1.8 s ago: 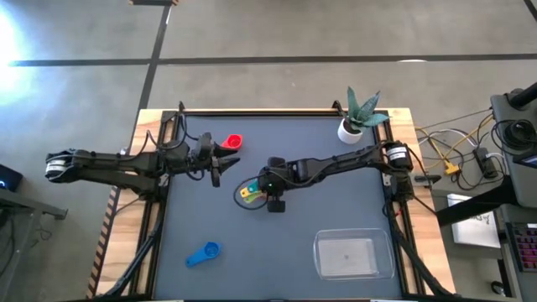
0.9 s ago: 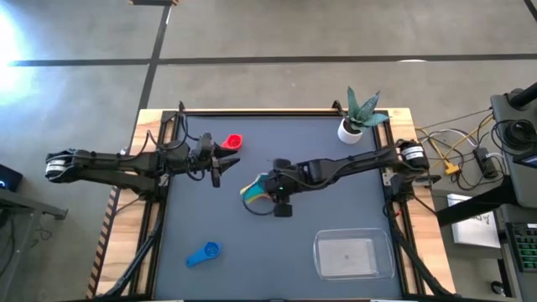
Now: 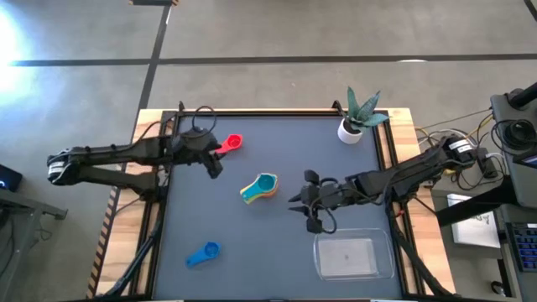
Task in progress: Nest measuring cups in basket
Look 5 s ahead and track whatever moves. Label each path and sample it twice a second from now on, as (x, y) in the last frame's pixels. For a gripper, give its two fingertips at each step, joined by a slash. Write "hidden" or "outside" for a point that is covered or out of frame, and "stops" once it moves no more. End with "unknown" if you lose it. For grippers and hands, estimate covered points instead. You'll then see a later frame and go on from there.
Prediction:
red measuring cup: (230, 143) (230, 143) (230, 143) (230, 143) (230, 144) (230, 144) (229, 144) (230, 145) (232, 147) (234, 148) (238, 170)
robot's left gripper: (222, 147)/(226, 153) (223, 144)/(229, 153) (224, 140)/(231, 150) (224, 138)/(231, 147) (227, 138)/(234, 149) (228, 139)/(235, 150) (225, 137)/(233, 149) (222, 143)/(229, 155) (226, 147)/(229, 152) (226, 152)/(229, 157) (233, 176)/(235, 181)

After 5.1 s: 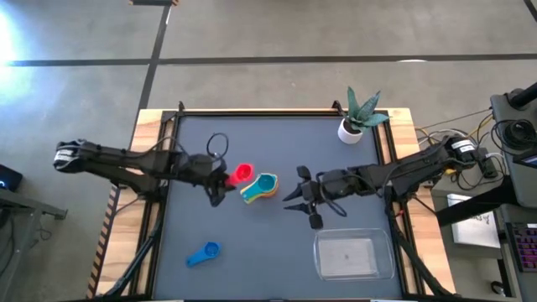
red measuring cup: (239, 175) (244, 187) (253, 193) (259, 191) (261, 188) (262, 186) stops
robot's left gripper: (234, 180)/(236, 186) (240, 193)/(241, 199) (247, 197)/(248, 204) (255, 194)/(257, 201) (254, 191)/(256, 198) (253, 185)/(255, 192) (252, 186)/(255, 192) (252, 182)/(256, 192) (225, 211)/(225, 224) (201, 228)/(206, 238) (201, 236)/(205, 246)
robot's right gripper: (284, 206)/(283, 201) (286, 201)/(284, 195) (286, 200)/(285, 194) (293, 200)/(292, 194) (302, 197)/(301, 191) (304, 195)/(303, 190) stops

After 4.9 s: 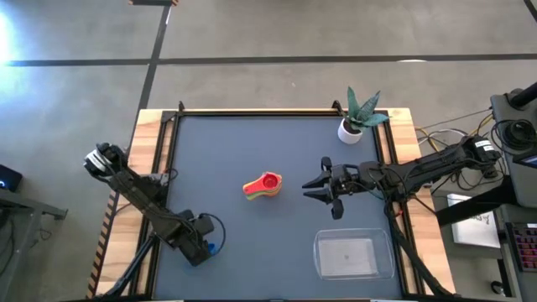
blue measuring cup: (204, 253) (206, 260) (205, 260) (216, 236) (250, 194) (261, 180) stops
robot's left gripper: (200, 235)/(205, 245) (206, 242)/(210, 253) (207, 248)/(211, 257) (222, 230)/(222, 230) (256, 186)/(256, 186) (269, 175)/(269, 175) (266, 170)/(270, 176) (266, 166)/(270, 174) (255, 156)/(258, 165) (242, 170)/(244, 179) (252, 168)/(254, 184)

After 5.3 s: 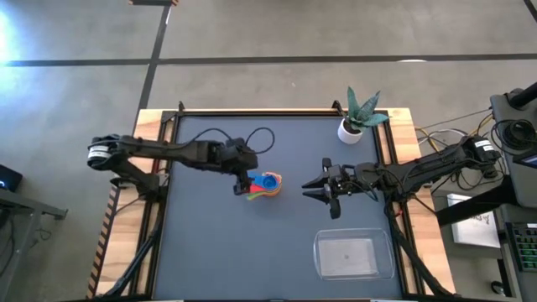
red measuring cup: (263, 183) (263, 183) (263, 183) (266, 186) (274, 189) (283, 189) (284, 189) (284, 189) (284, 188) (283, 186) (282, 184)
blue measuring cup: (262, 181) (262, 181) (262, 182) (266, 186) (274, 190) (284, 190) (286, 190) (286, 190) (286, 189) (285, 186) (284, 183)
teal measuring cup: (263, 185) (263, 185) (263, 185) (266, 186) (275, 189) (283, 189) (285, 190) (285, 190) (285, 189) (284, 187) (282, 185)
yellow measuring cup: (263, 185) (263, 185) (263, 185) (266, 187) (274, 189) (283, 189) (284, 190) (284, 190) (284, 189) (283, 187) (282, 185)
green measuring cup: (264, 187) (264, 187) (264, 187) (268, 188) (276, 190) (285, 190) (287, 190) (287, 190) (287, 189) (285, 187) (283, 185)
orange measuring cup: (265, 187) (265, 187) (265, 187) (268, 188) (275, 189) (284, 189) (285, 189) (285, 189) (285, 188) (283, 186) (282, 184)
robot's left gripper: (252, 161)/(255, 178) (241, 141)/(246, 154) (243, 159)/(247, 170) (247, 177)/(251, 189) (266, 190)/(270, 202) (271, 181)/(275, 194) (271, 168)/(272, 182) (284, 167)/(283, 181) (289, 171)/(288, 184) (280, 169)/(284, 179) (273, 169)/(275, 171)

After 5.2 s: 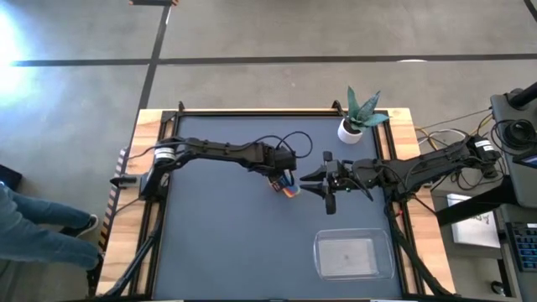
red measuring cup: (282, 184) (283, 183) (283, 183) (283, 183) (283, 182) (283, 181) (283, 180) (283, 180) (281, 180) (289, 186) (310, 200)
blue measuring cup: (284, 182) (284, 182) (284, 182) (284, 182) (284, 182) (285, 181) (286, 180) (286, 180) (284, 181) (291, 191) (311, 205)
teal measuring cup: (282, 184) (283, 183) (283, 183) (283, 183) (283, 182) (283, 181) (282, 180) (282, 180) (281, 180) (289, 185) (310, 198)
yellow measuring cup: (281, 185) (282, 184) (282, 184) (282, 184) (282, 183) (282, 181) (281, 180) (281, 180) (280, 179) (289, 183) (310, 196)
green measuring cup: (283, 184) (283, 184) (283, 184) (283, 184) (283, 183) (282, 181) (281, 180) (281, 180) (281, 179) (290, 182) (312, 195)
orange measuring cup: (281, 184) (281, 184) (281, 184) (281, 184) (281, 183) (281, 180) (281, 180) (280, 180) (280, 178) (290, 180) (312, 193)
robot's left gripper: (272, 167)/(275, 172) (270, 160)/(276, 173) (251, 163)/(255, 177) (242, 174)/(244, 188) (245, 175)/(247, 189) stops
robot's right gripper: (301, 185)/(301, 179) (300, 189)/(300, 184) (294, 191)/(296, 180) (288, 190)/(294, 171) (291, 193)/(296, 175) (287, 193)/(293, 175) (288, 193)/(296, 176) (287, 195)/(295, 178) (289, 190)/(291, 185) (297, 197)/(297, 195) (323, 214)/(324, 213)

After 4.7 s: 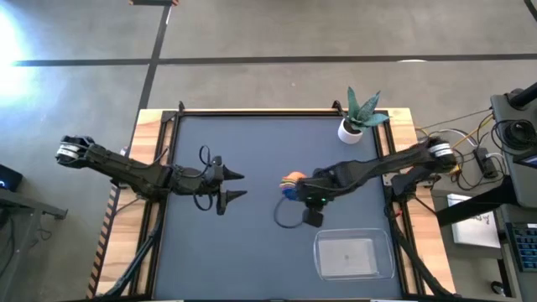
red measuring cup: (295, 190) (321, 207) (311, 195) (315, 189) stops
blue measuring cup: (296, 196) (321, 211) (312, 197) (316, 189) stops
teal measuring cup: (295, 188) (321, 205) (311, 195) (315, 189) stops
yellow measuring cup: (295, 186) (321, 203) (311, 195) (314, 190) stops
green measuring cup: (297, 185) (321, 201) (311, 193) (315, 189) stops
orange measuring cup: (298, 183) (322, 200) (312, 193) (315, 189) stops
robot's left gripper: (245, 178)/(247, 191) (245, 177)/(248, 190) (251, 181)/(254, 194) (261, 185)/(263, 199) (265, 189)/(266, 203) (265, 189)/(266, 203) (265, 189)/(265, 203) (264, 191)/(265, 204) (265, 190)/(265, 204) (260, 186)/(260, 200) (249, 158)/(250, 172)
robot's right gripper: (307, 203)/(307, 202) (330, 223)/(331, 222) (311, 209)/(311, 208) (317, 203)/(317, 203) (319, 206)/(323, 203) (320, 200)/(327, 195) (321, 200)/(327, 194) (322, 200)/(328, 193) (324, 198)/(329, 190) (331, 197)/(337, 190) (331, 197)/(337, 190)

